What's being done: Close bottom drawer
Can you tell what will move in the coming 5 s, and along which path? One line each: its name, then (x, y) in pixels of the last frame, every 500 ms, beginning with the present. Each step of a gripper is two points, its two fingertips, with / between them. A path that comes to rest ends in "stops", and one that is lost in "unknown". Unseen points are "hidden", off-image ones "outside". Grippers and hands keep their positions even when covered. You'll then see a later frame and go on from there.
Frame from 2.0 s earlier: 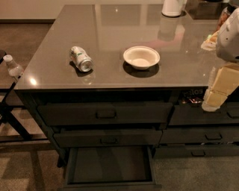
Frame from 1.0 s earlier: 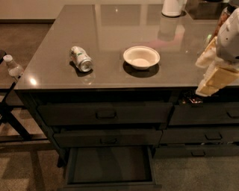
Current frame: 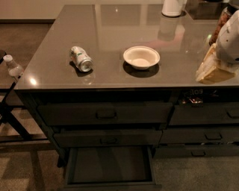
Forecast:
robot gripper: (197, 76)/(198, 80) (191, 92)/(192, 97) (180, 128)/(182, 132) (180, 139)/(181, 143) (177, 157)/(179, 162) (175, 176)/(177, 181) outside outside outside outside outside

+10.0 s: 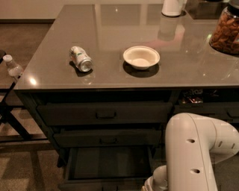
dark gray drawer: (110, 166) (110, 165) (110, 164) (110, 159) (110, 158) (110, 155) (110, 151) (110, 150) (110, 148) (110, 144) (110, 142)
robot gripper: (143, 187)/(143, 190) (142, 184)/(143, 188) (141, 182)/(142, 186) (141, 178)/(142, 182) (140, 175)/(141, 179) (139, 171)/(140, 175) (139, 168)/(140, 172) (139, 164)/(140, 168) (139, 162)/(140, 166) (139, 158)/(140, 162) (139, 156)/(140, 160)

